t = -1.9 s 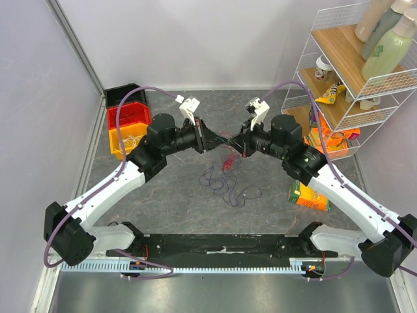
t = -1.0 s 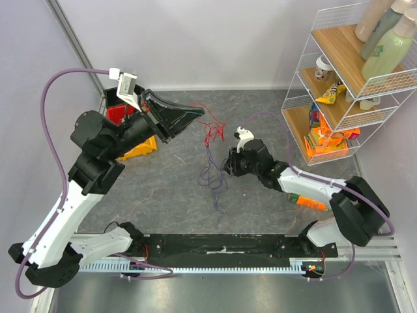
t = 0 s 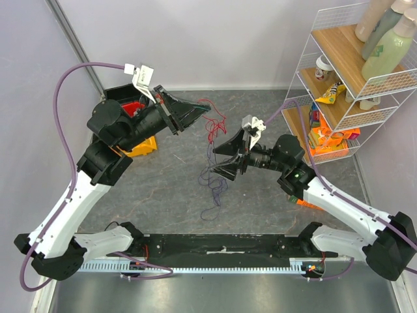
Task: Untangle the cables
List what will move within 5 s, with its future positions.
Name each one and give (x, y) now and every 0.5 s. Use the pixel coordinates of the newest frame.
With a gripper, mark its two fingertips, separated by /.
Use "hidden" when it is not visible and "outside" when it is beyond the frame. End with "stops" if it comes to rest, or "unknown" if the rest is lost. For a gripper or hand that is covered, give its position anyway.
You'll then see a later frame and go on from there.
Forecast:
red cable: (212, 123) (208, 109) (199, 115) (196, 118) (194, 119) (197, 121) (191, 126) (194, 135) (204, 153) (212, 169) (214, 169)
purple cable: (215, 190) (216, 195) (225, 196) stops
black cable: (217, 181) (222, 176) (234, 177) stops
robot's left gripper: (210, 105)/(210, 105) (200, 93)/(200, 93) (194, 93)/(194, 93) (191, 98)/(191, 98) (191, 98)/(191, 98) (193, 100)/(193, 100) (167, 98)/(167, 98) (151, 112)/(151, 112) (206, 155)/(206, 155) (214, 157)/(214, 157) (207, 154)/(212, 159)
robot's right gripper: (209, 168)/(212, 151) (226, 153)/(226, 153) (224, 156)/(234, 149) (207, 137)/(214, 127) (200, 134)/(205, 127) (201, 126)/(204, 122) (217, 134)/(217, 134) (241, 139)/(241, 139) (219, 154)/(219, 154) (210, 153)/(210, 153) (206, 154)/(206, 154)

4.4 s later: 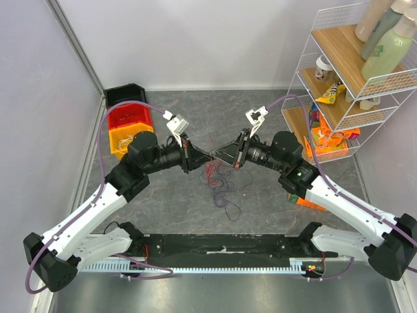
red cable: (212, 169) (214, 169) (206, 170) (202, 176) (200, 185) (196, 196) (196, 210) (197, 213) (197, 213) (198, 213) (197, 206)
robot's left gripper: (214, 157)/(214, 157) (208, 154)/(212, 159) (207, 157)/(207, 157) (194, 158)/(197, 162) (199, 155)/(204, 162) (166, 152)/(174, 156) (168, 183)/(181, 180) (179, 200)/(193, 197) (186, 204)/(201, 201) (195, 209)/(204, 210) (196, 201)/(196, 201)
robot's right gripper: (210, 153)/(210, 153) (206, 154)/(206, 154) (204, 155)/(204, 155) (199, 161)/(199, 161) (196, 161)/(196, 161) (193, 165)/(193, 165) (199, 201)/(199, 201) (205, 191)/(214, 188) (217, 183)/(228, 180) (217, 190)/(228, 187) (221, 191)/(232, 189)

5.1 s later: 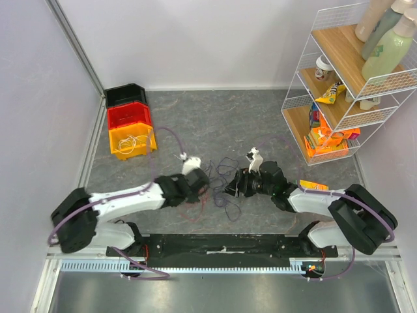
red cable: (197, 204) (164, 110) (138, 109) (131, 114) stops
purple cable: (214, 180) (214, 180) (214, 180) (214, 180) (214, 180) (214, 179) (213, 178) (190, 156) (133, 135) (124, 130) (151, 128)
purple cable: (225, 196) (225, 196) (225, 196) (225, 196) (225, 196) (225, 196) (225, 196) (210, 176) (156, 155) (138, 173) (161, 191)
black cable: (234, 174) (234, 174) (234, 174) (234, 174) (234, 174) (233, 174) (231, 172) (223, 166) (168, 161) (141, 161) (159, 161)
robot's left gripper: (194, 194)/(194, 194) (158, 107)/(158, 107) (131, 105)/(131, 105) (124, 114)/(127, 111) (145, 122)/(155, 114) (201, 172)/(211, 173) (204, 177)/(204, 177) (184, 147)/(184, 147) (120, 129)/(120, 129) (116, 126)/(116, 126) (133, 120)/(133, 120)
robot's right gripper: (223, 190)/(233, 188) (232, 182)/(241, 182) (232, 181)/(240, 182) (231, 182)/(238, 183) (231, 182)/(239, 183) (231, 183)/(237, 184) (233, 182)/(239, 183) (230, 166)/(237, 168) (236, 157)/(243, 160) (214, 162)/(226, 157) (173, 188)/(178, 172)

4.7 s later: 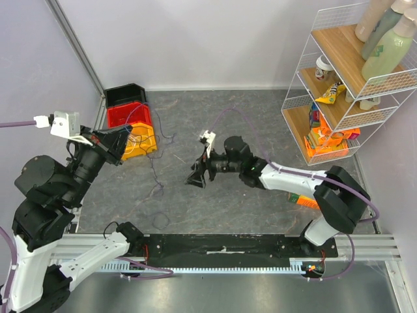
purple cable: (147, 128) (154, 128) (160, 127) (148, 131) (134, 136) (123, 141) (150, 128) (147, 105) (132, 87) (131, 82) (131, 81)
purple cable: (157, 192) (165, 190) (174, 188) (197, 180) (222, 172) (246, 166) (240, 164) (246, 176) (254, 189) stops
black cable: (156, 163) (162, 159) (167, 156) (199, 151) (236, 147) (269, 146) (254, 153) (249, 156) stops
robot's left gripper: (132, 124)/(132, 124) (143, 117)/(143, 117) (149, 119)/(149, 119) (160, 120)/(160, 120) (139, 127)/(139, 127) (96, 135)/(96, 135) (122, 123)/(122, 123) (134, 90)/(134, 90) (118, 69)/(118, 69) (123, 56)/(123, 56) (122, 54)/(122, 54)
robot's right gripper: (185, 181)/(191, 168) (164, 188)/(170, 171) (162, 163)/(173, 153) (170, 165)/(170, 164) (253, 137)/(253, 137) (285, 135)/(285, 135) (259, 149)/(259, 149) (247, 162)/(247, 162) (244, 162)/(244, 162) stops

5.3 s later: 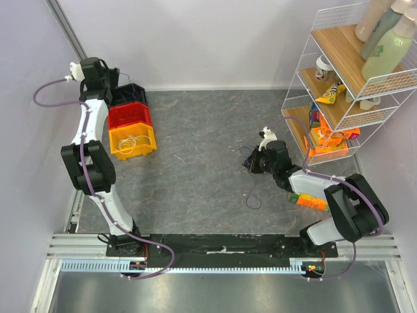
purple cable: (253, 189) (253, 189) (251, 188) (250, 187) (242, 181) (233, 178) (224, 178) (208, 184) (208, 183) (185, 155) (154, 116)
black cable: (250, 156) (250, 156) (250, 156) (251, 157) (256, 165) (257, 166) (260, 164) (272, 152) (272, 150) (268, 150) (263, 151)
robot's left gripper: (118, 71)/(118, 71) (118, 91)/(118, 91) (113, 96)/(111, 86) (122, 105)/(119, 89) (194, 148)/(199, 143) (224, 177)/(232, 185) (224, 174)/(224, 174) (204, 178)/(204, 178) (202, 183)/(202, 183) (191, 178)/(191, 178) (158, 113)/(158, 113)
robot's right gripper: (243, 163)/(243, 163) (242, 163)/(242, 163) (241, 162)/(241, 162) (239, 163)/(239, 163) (227, 158)/(227, 158) (215, 154)/(215, 154) (215, 158)/(215, 158) (223, 190)/(232, 188) (221, 183)/(235, 177) (227, 181)/(242, 178) (228, 180)/(242, 177)

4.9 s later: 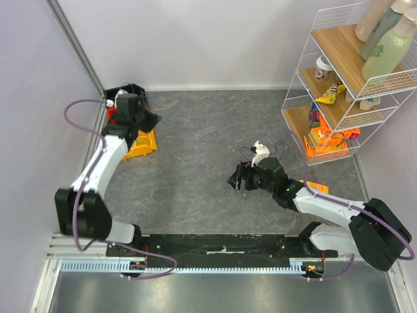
purple cable: (155, 119) (143, 88) (140, 69) (137, 79) (127, 92) stops
black cable: (263, 151) (263, 151) (263, 151) (263, 151) (263, 151) (263, 151) (260, 154) (257, 158) (251, 162) (236, 167) (222, 173)
robot's left gripper: (160, 117)/(160, 117) (143, 88)/(143, 88) (141, 70)/(141, 70) (139, 80)/(139, 80) (125, 98)/(125, 98) (125, 101)/(123, 91) (135, 108)/(134, 92) (200, 147)/(208, 139) (202, 172)/(211, 171) (200, 171)/(208, 171) (195, 187)/(209, 180)
robot's right gripper: (228, 180)/(242, 177) (226, 180)/(241, 177) (226, 181)/(240, 178) (226, 180)/(240, 177) (227, 180)/(241, 178) (227, 181)/(240, 178) (240, 159)/(257, 160) (274, 162)/(289, 167) (266, 164)/(269, 165) (233, 176)/(234, 176) (228, 176)/(238, 174)

